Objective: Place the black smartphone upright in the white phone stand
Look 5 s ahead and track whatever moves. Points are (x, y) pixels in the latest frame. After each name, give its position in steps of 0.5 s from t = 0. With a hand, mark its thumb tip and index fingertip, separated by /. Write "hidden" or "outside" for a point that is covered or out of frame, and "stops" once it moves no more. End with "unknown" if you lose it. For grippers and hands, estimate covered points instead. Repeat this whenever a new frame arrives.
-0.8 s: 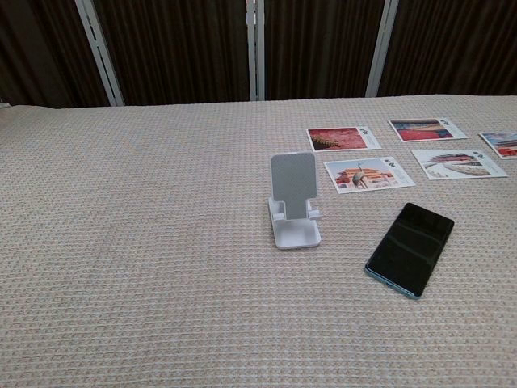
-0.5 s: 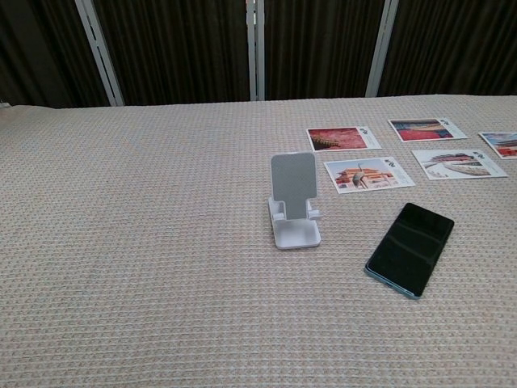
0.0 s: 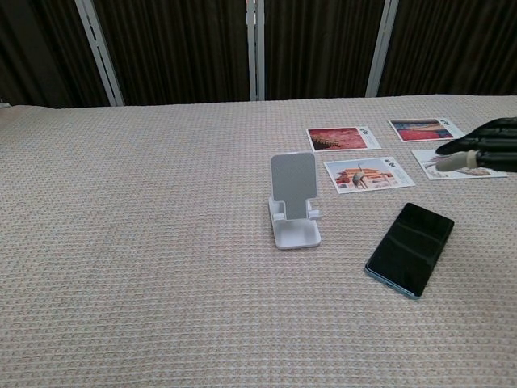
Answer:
black smartphone: (410, 250) (410, 250) (410, 250) (419, 251) (426, 172) (361, 99) (307, 130) (314, 140) (310, 155) (305, 161) (300, 161)
five-fingered robot hand: (515, 206)/(437, 166) (465, 268)/(363, 233) (456, 272)/(359, 241) (445, 265)/(384, 247) (449, 188)/(384, 176) (383, 129)/(317, 115) (335, 158)/(268, 158) (341, 168)/(277, 169) (337, 183)/(274, 185) (332, 189)/(270, 192) (340, 192)/(246, 199)

